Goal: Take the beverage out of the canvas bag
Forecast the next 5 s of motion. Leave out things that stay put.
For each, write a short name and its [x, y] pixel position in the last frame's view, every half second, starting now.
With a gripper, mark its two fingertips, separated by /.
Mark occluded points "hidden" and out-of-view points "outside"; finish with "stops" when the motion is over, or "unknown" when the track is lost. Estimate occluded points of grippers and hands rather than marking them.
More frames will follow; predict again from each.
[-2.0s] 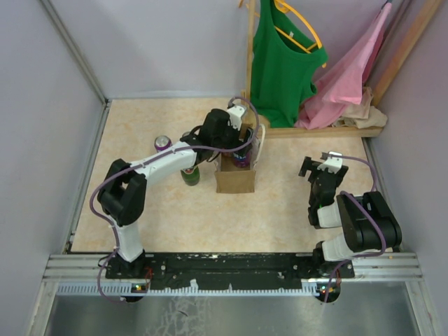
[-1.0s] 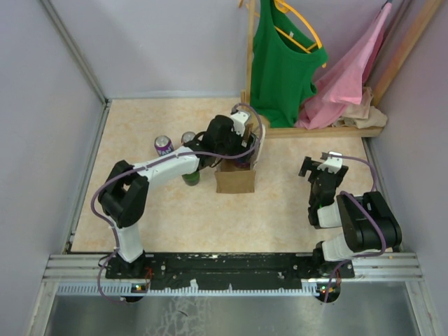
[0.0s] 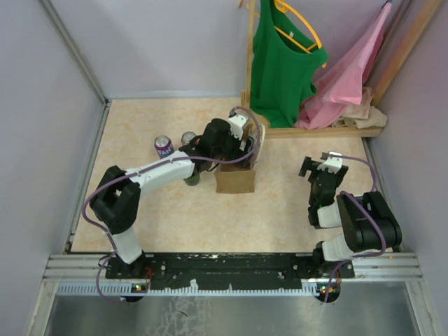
purple soda can: [242, 155] [242, 155] [242, 155] [242, 155] [242, 155] [242, 155] [242, 155] [247, 149] [241, 135] [210, 134] [179, 133]
robot's left gripper: [235, 144]/[253, 154] [234, 144]/[253, 155] [233, 146]/[252, 156] [234, 144]/[252, 154] [235, 143]/[252, 152] [235, 143]/[250, 151] [237, 146]/[250, 154] [244, 135]/[257, 146] [244, 114]/[257, 127] [211, 86]/[227, 96] [157, 102]/[177, 106]

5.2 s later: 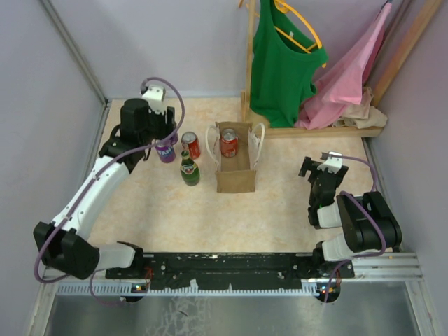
purple soda can: [168, 132] [165, 151] [165, 164] [165, 173] stops
robot's left gripper: [155, 120]/[174, 123] [150, 154]/[168, 155] [152, 163]/[170, 163] [154, 166]/[171, 165] [150, 162]/[173, 160] [160, 111]/[185, 114] [238, 107]/[242, 111] [248, 122]/[253, 126] [233, 127]/[243, 133] [223, 124]/[236, 132] [222, 128]/[236, 136]

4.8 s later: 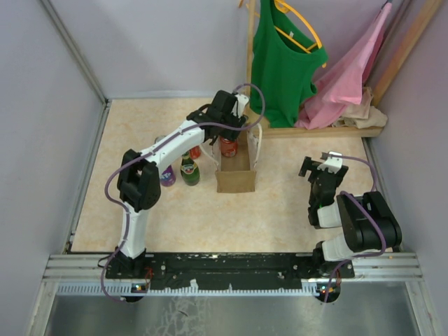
red cola can: [229, 143] [228, 143] [228, 144] [228, 144] [231, 145] [235, 123] [189, 128] [143, 133] [142, 167] [142, 164] [145, 159]
robot's left gripper: [222, 127]/[236, 135] [221, 130]/[238, 139] [221, 134]/[238, 143] [222, 135]/[236, 143] [226, 136]/[239, 145] [226, 106]/[241, 117] [182, 87]/[201, 96] [126, 122]/[147, 124] [128, 164]/[146, 161] [127, 162]/[144, 157] [131, 156]/[149, 151]

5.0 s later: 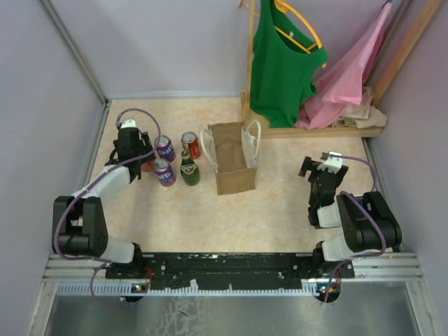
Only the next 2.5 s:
robot's left gripper: [131, 156]/[149, 151] [126, 151]/[148, 143] [115, 124]/[141, 118] [93, 121]/[125, 119] [64, 148]/[100, 148] [44, 165]/[81, 160]

